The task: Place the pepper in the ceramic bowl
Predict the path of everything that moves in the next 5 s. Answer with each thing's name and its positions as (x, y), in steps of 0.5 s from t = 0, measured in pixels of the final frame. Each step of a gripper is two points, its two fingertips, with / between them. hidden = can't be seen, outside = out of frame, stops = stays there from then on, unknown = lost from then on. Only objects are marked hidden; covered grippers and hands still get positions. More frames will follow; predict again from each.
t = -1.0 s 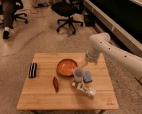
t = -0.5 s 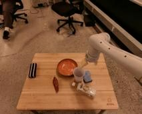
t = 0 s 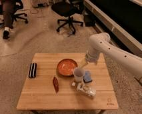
dark red pepper: (56, 84) (56, 84) (56, 84) (56, 84) (56, 84) (56, 84) (56, 84) (56, 84) (57, 84) (60, 82) (59, 76)
robot's right gripper: (93, 65)/(79, 68) (93, 65)/(79, 68) (93, 65)/(79, 68) (90, 65)/(76, 69) (76, 69)/(63, 77) (65, 73)/(52, 82) (61, 76)/(49, 84) (62, 78)/(50, 85) (62, 80)/(55, 84) (58, 81)/(57, 82) (58, 73)/(57, 73)

